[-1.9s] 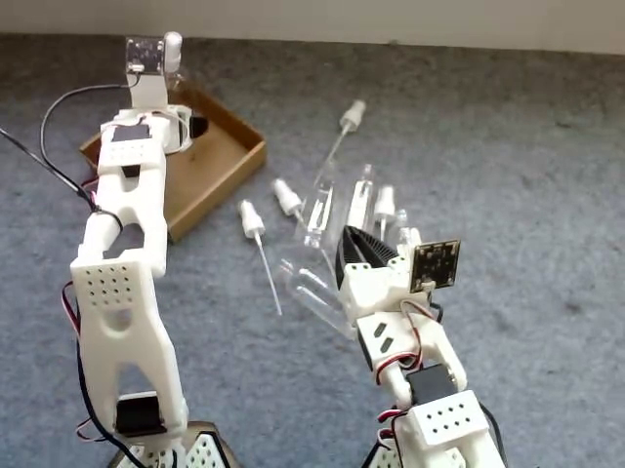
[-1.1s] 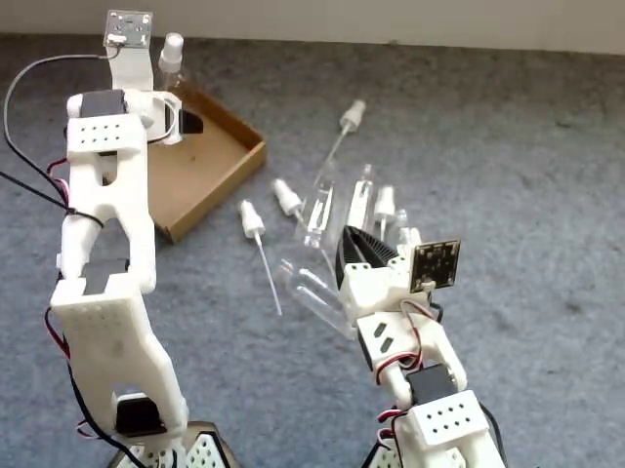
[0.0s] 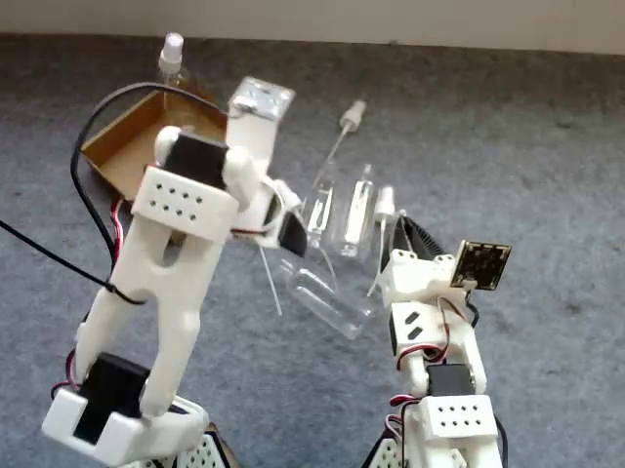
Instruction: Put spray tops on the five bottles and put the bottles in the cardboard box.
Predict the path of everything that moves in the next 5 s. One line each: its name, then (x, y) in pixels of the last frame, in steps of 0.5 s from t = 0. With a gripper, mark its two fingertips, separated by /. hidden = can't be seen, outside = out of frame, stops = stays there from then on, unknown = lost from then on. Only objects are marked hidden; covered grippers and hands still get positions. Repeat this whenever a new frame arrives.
clear plastic bottle: (324, 300) (324, 300) (324, 300) (324, 300) (324, 300) (320, 305) (308, 312) (298, 312) (252, 297) (239, 285) (250, 278)
white spray top with tube: (259, 242) (259, 242) (259, 242) (259, 242) (259, 242) (259, 242) (257, 242) (253, 243) (236, 244) stops
left gripper: (227, 230)/(302, 255) (266, 297)/(334, 313) (278, 300)/(343, 297) (280, 301)/(346, 286) (281, 304)/(348, 280) (281, 311)/(347, 290) (288, 306)/(330, 297) (278, 302)/(320, 302) (239, 285)/(276, 304) (231, 265)/(267, 291) (240, 258)/(276, 283)
right gripper: (399, 215)/(405, 214) (399, 215)/(405, 214) (399, 216)/(405, 215) (397, 216)/(403, 215) (395, 216)/(401, 215) (395, 216)/(401, 215) (395, 216)/(401, 215) (395, 216)/(401, 215) (395, 216)/(401, 215) (397, 217)/(403, 216) (408, 237)/(414, 235)

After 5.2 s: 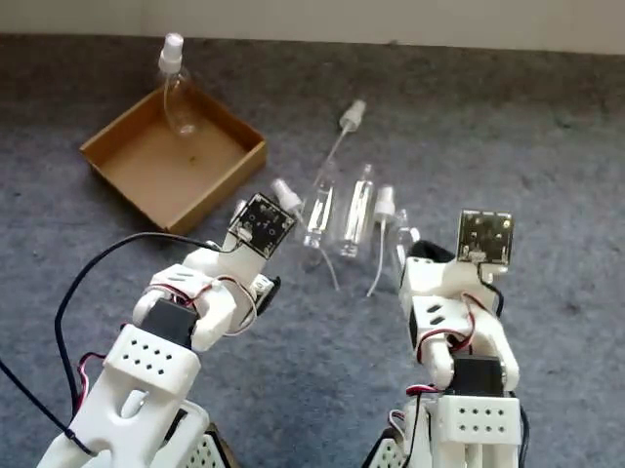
clear plastic bottle: (254, 276) (267, 280) (264, 276) (258, 274) (253, 272) (252, 272) (252, 272) (252, 274) (252, 274) (275, 279) (298, 285)
white spray top with tube: (383, 226) (383, 226) (383, 226) (383, 226) (383, 226) (383, 228) (384, 231) (387, 240) (398, 216) (412, 188) (425, 160)
clear plastic bottle: (357, 214) (357, 214) (357, 214) (355, 213) (353, 213) (350, 213) (347, 214) stops
clear plastic bottle: (408, 261) (408, 261) (408, 261) (408, 261) (408, 261) (409, 262) (409, 263) (414, 273) stops
left gripper: (243, 255)/(279, 280) (258, 262)/(294, 290) (256, 259)/(293, 287) (250, 257)/(288, 283) (244, 254)/(282, 279) (243, 254)/(282, 278) (243, 254)/(282, 278) (243, 255)/(282, 281) (243, 255)/(282, 281) (261, 260)/(304, 287) (279, 265)/(326, 293)
right gripper: (412, 245)/(419, 242) (429, 218)/(436, 215) (388, 200)/(415, 198) (379, 198)/(411, 197) (371, 195)/(407, 195) (369, 199)/(406, 199) (369, 207)/(404, 206) (371, 216)/(396, 214) (385, 188)/(406, 187) (395, 162)/(425, 160) (406, 135)/(444, 134)

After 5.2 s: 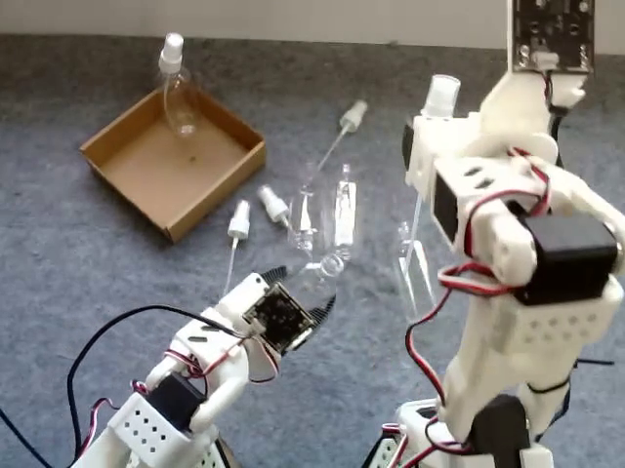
clear plastic bottle: (308, 287) (344, 301) (344, 299) (343, 303) (343, 303) (343, 303) (343, 303) (343, 303) (343, 303) (336, 296) (335, 297)
white spray top with tube: (431, 148) (445, 176) (447, 199) (435, 196) (437, 185) (418, 193) (421, 203) (424, 206) (409, 200) (376, 226) (364, 248)
left gripper: (286, 267)/(335, 295) (329, 277)/(383, 313) (328, 276)/(386, 310) (326, 281)/(383, 315) (326, 281)/(383, 315) (326, 281)/(383, 314) (326, 281)/(383, 314) (326, 281)/(383, 314) (326, 281)/(383, 314) (318, 274)/(371, 310) (317, 275)/(367, 315)
right gripper: (410, 125)/(451, 123) (430, 142)/(477, 147) (432, 166)/(479, 172) (424, 162)/(468, 167) (434, 150)/(477, 160) (409, 166)/(454, 172) (412, 175)/(460, 180) (415, 177)/(464, 183) (400, 171)/(443, 175) (364, 203)/(404, 201) (354, 231)/(393, 225)

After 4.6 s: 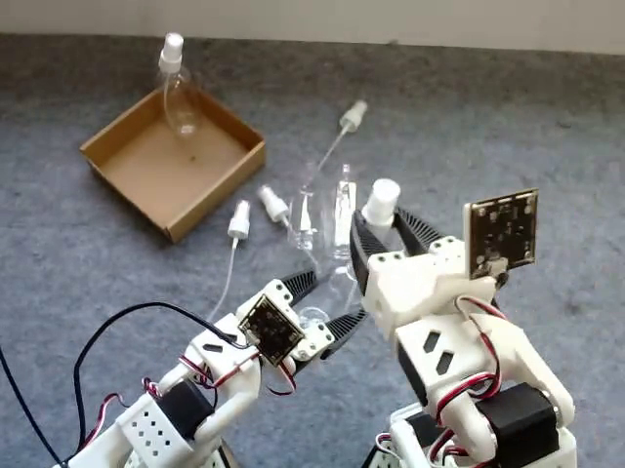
clear plastic bottle: (334, 294) (336, 298) (336, 298) (333, 295) (330, 292) (331, 291) (322, 275) (307, 259) (285, 241) (261, 222) (225, 206)
white spray top with tube: (368, 233) (363, 252) (365, 270) (359, 270) (352, 270) (352, 269) (340, 251) (319, 236) (293, 217) (266, 198) (225, 179)
left gripper: (315, 272)/(368, 309) (318, 275)/(367, 316) (318, 276)/(366, 318) (315, 273)/(363, 313) (312, 271)/(360, 309) (312, 270)/(365, 305) (299, 257)/(359, 283) (279, 239)/(347, 257) (254, 223)/(324, 233) (229, 207)/(298, 211) (190, 190)/(264, 186)
right gripper: (355, 212)/(395, 208) (353, 236)/(392, 230) (356, 257)/(398, 248) (351, 255)/(393, 240) (345, 253)/(387, 233) (362, 240)/(404, 222) (389, 231)/(426, 217) (393, 228)/(406, 224) (363, 244)/(371, 242) (327, 264)/(334, 261) (311, 244)/(317, 243)

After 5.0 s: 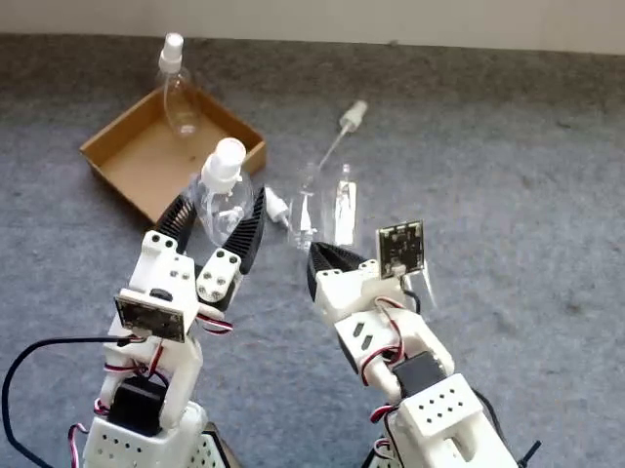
clear plastic bottle: (225, 206) (233, 191) (261, 189) (289, 187) (296, 187) (293, 191) (231, 169) (156, 141) (134, 131) (126, 125) (131, 123)
white spray top with tube: (225, 179) (239, 157) (261, 153) (282, 150) (285, 159) (283, 168) (223, 144) (149, 111) (126, 100) (116, 95) (123, 92)
left gripper: (190, 190)/(264, 186) (200, 173)/(271, 175) (233, 173)/(301, 172) (266, 173)/(330, 169) (272, 173)/(337, 167) (266, 180)/(331, 175) (204, 155)/(268, 150) (128, 122)/(191, 116) (108, 113)/(164, 107) (103, 111)/(148, 103) (109, 109)/(152, 102)
right gripper: (311, 244)/(317, 243) (279, 246)/(285, 244) (287, 238)/(293, 236) (294, 231)/(301, 228) (312, 224)/(319, 222) (330, 212)/(336, 211) stops

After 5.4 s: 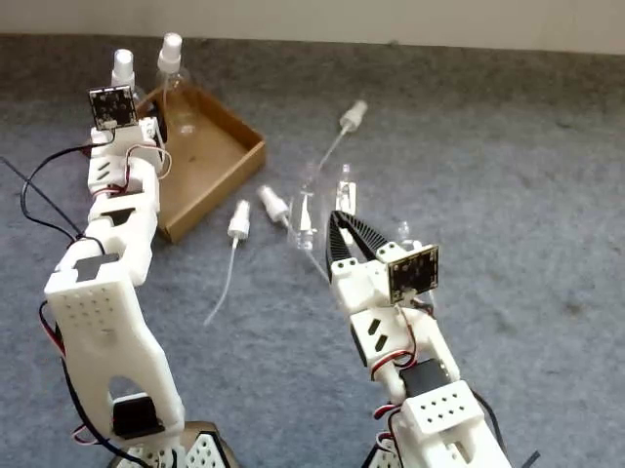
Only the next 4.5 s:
clear bottle with white spray top: (178, 88) (183, 86) (188, 84) (190, 81) (185, 77) (180, 74) stops
left gripper: (114, 107)/(155, 101) (111, 110)/(163, 105) (108, 113)/(170, 109) (104, 116)/(173, 112) (100, 120)/(169, 115) (95, 123)/(165, 118) (90, 135)/(163, 130) (136, 173)/(215, 174) (198, 204)/(276, 218) (241, 195)/(314, 215)
right gripper: (332, 213)/(338, 211) (332, 213)/(338, 211) (332, 213)/(338, 211) (332, 213)/(338, 211) (332, 213)/(338, 211) (332, 213)/(338, 211) (332, 213)/(338, 211) (338, 210)/(344, 209) (393, 201)/(399, 200) (410, 198)/(416, 197)

